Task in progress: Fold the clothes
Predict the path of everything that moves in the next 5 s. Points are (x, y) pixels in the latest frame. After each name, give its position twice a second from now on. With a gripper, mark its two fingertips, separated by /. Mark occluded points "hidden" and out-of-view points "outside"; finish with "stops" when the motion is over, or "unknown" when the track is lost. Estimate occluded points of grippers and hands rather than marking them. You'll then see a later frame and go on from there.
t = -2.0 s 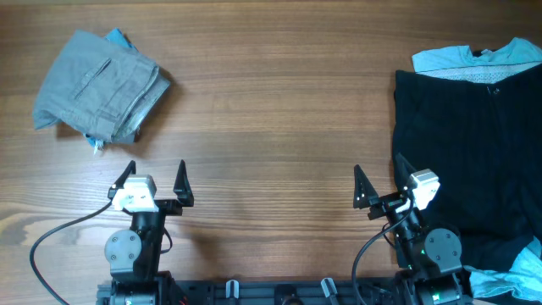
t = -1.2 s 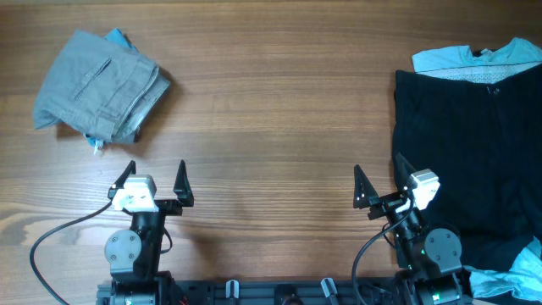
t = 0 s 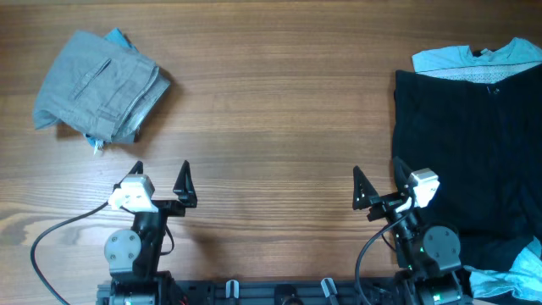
black shorts: (473, 168) (473, 168) (473, 168) (473, 168) (473, 168) (473, 168) (448, 165) (374, 172) (361, 175) (361, 175) (351, 170)
robot's left gripper: (143, 162)/(185, 162) (132, 153)/(177, 148) (141, 124)/(183, 113) (150, 126)/(191, 116) (150, 126)/(191, 116) (150, 126)/(191, 116) (151, 122)/(189, 113) (131, 106)/(175, 97) (226, 94)/(253, 103) (266, 119)/(287, 131) (279, 132)/(291, 141)
robot's right gripper: (357, 168)/(395, 158) (359, 163)/(400, 159) (343, 112)/(386, 109) (390, 93)/(423, 104) (391, 98)/(413, 103) (413, 98)/(413, 98) (397, 57)/(398, 57) (239, 159)/(272, 129) (345, 96)/(392, 97) (349, 103)/(396, 109) (345, 104)/(390, 110)

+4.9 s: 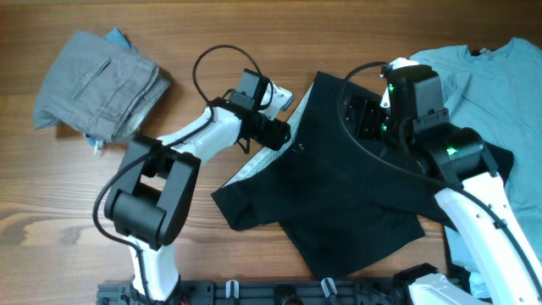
black shorts: (361, 175) (314, 153) (267, 132) (253, 121) (261, 116) (266, 113) (266, 113) (267, 113) (267, 113) (284, 119) (302, 126)
robot's left gripper: (270, 127)/(289, 139) (283, 137)/(284, 137) (177, 90)/(189, 87) (181, 94)/(201, 89) (207, 104)/(229, 103) (208, 107)/(234, 106) (206, 109)/(233, 108) (188, 101)/(219, 101) (176, 97)/(211, 96) (175, 99)/(212, 97) (192, 116)/(212, 115)
robot's right gripper: (345, 104)/(390, 110) (345, 104)/(390, 110) (344, 106)/(388, 113) (372, 100)/(402, 113) (374, 93)/(382, 96) (393, 33)/(423, 45) (358, 93)/(382, 103) (249, 184)/(279, 188) (243, 199)/(271, 213) (279, 201)/(279, 201) (342, 192)/(342, 192)

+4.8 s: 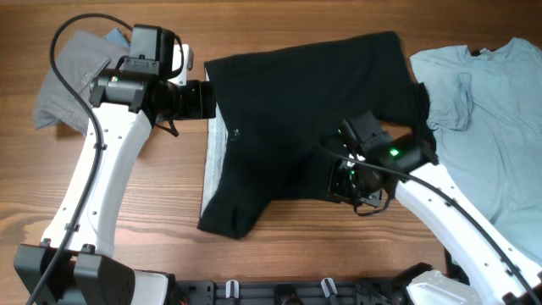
black shorts: (302, 126) (303, 127) (295, 128) (276, 131) (270, 130) (279, 125) (288, 119) stops
robot's left gripper: (177, 106)/(215, 104) (233, 133)/(233, 133) (236, 140)/(236, 140) (183, 120)/(188, 118) (177, 124)/(193, 118) (178, 121)/(194, 116) (157, 120)/(184, 113) (180, 166)/(196, 161) (195, 217)/(214, 205) (208, 210)/(208, 210) (201, 211)/(201, 211)
robot's right gripper: (336, 193)/(337, 193) (345, 190)/(345, 191) (375, 211)/(375, 211) (372, 192)/(400, 206) (350, 134)/(378, 144) (354, 135)/(369, 139) (389, 90)/(404, 97) (372, 115)/(400, 131) (373, 145)/(405, 165) (377, 169)/(404, 190) (390, 177)/(394, 182)

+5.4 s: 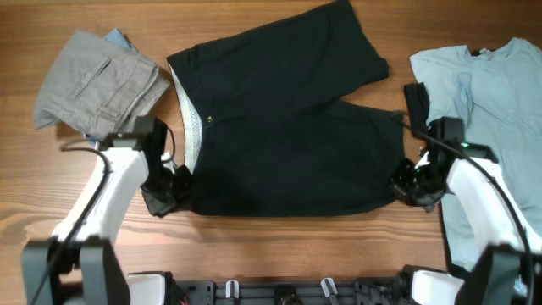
black shorts: (285, 122) (286, 123) (291, 103) (287, 98) (282, 101) (281, 102) (283, 121) (286, 136) (287, 136) (295, 134) (309, 130)
robot's left gripper: (191, 207)/(191, 207) (179, 210)/(180, 209) (178, 162)/(178, 162) (172, 115)/(178, 111) (162, 149)/(192, 130) (185, 154)/(207, 142) (191, 153)/(191, 153) (163, 152)/(186, 138) (182, 147)/(198, 140) (197, 147)/(224, 141) (199, 148)/(224, 142)
robot's right gripper: (396, 191)/(396, 192) (419, 176)/(420, 177) (411, 89)/(411, 89) (381, 39)/(394, 47) (371, 90)/(398, 107) (381, 98)/(400, 109) (384, 149)/(386, 150) (383, 112)/(408, 124) (366, 112)/(368, 114) (389, 67)/(390, 67) (382, 88)/(396, 100)

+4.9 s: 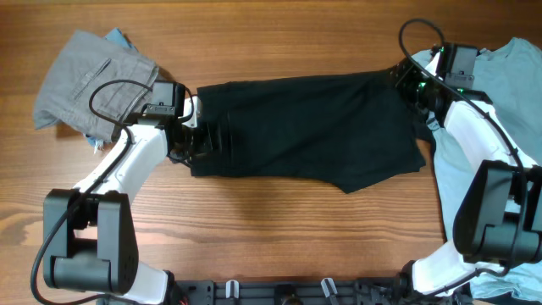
black shorts: (310, 130) (307, 130) (311, 132) (311, 132) (325, 137) (276, 151) (282, 151) (283, 151) (285, 144) (290, 132) (292, 128)
robot's left gripper: (197, 150)/(226, 143) (193, 143)/(221, 137) (180, 146)/(212, 135) (199, 128)/(226, 122) (236, 141)/(236, 141) (198, 99)/(199, 99) (287, 129)/(312, 133) (259, 108)/(290, 109) (248, 154)/(261, 154) (248, 125)/(248, 125) (225, 127)/(258, 115)
robot's right gripper: (389, 72)/(405, 88) (382, 160)/(389, 166) (384, 159)/(401, 170) (355, 139)/(369, 144) (351, 143)/(362, 148) (356, 127)/(370, 131) (369, 126)/(382, 132) (349, 132)/(355, 132) (332, 127)/(334, 127) (351, 120)/(353, 121) (349, 127)/(350, 127)

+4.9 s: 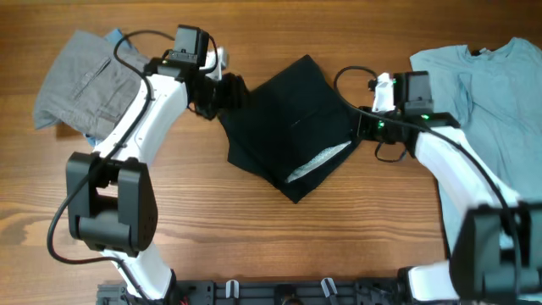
black shorts: (291, 128) (295, 128) (297, 128) (299, 130) (170, 59) (107, 79) (92, 83) (89, 82) stops
robot's left gripper: (229, 111)/(255, 103) (240, 163)/(272, 148) (280, 134)/(300, 116) (277, 140)/(279, 139) (145, 40)/(147, 38) (84, 105)/(97, 71) (96, 80)/(115, 72) (153, 124)/(205, 138) stops
robot's right gripper: (352, 123)/(353, 123) (347, 130)/(347, 130) (347, 130)/(347, 130) (350, 143)/(351, 143) (357, 130)/(358, 130) (357, 131)/(357, 131) (348, 133)/(351, 132) (336, 149)/(377, 131) (341, 134)/(387, 105) (342, 193)/(383, 163) (337, 184)/(377, 156)

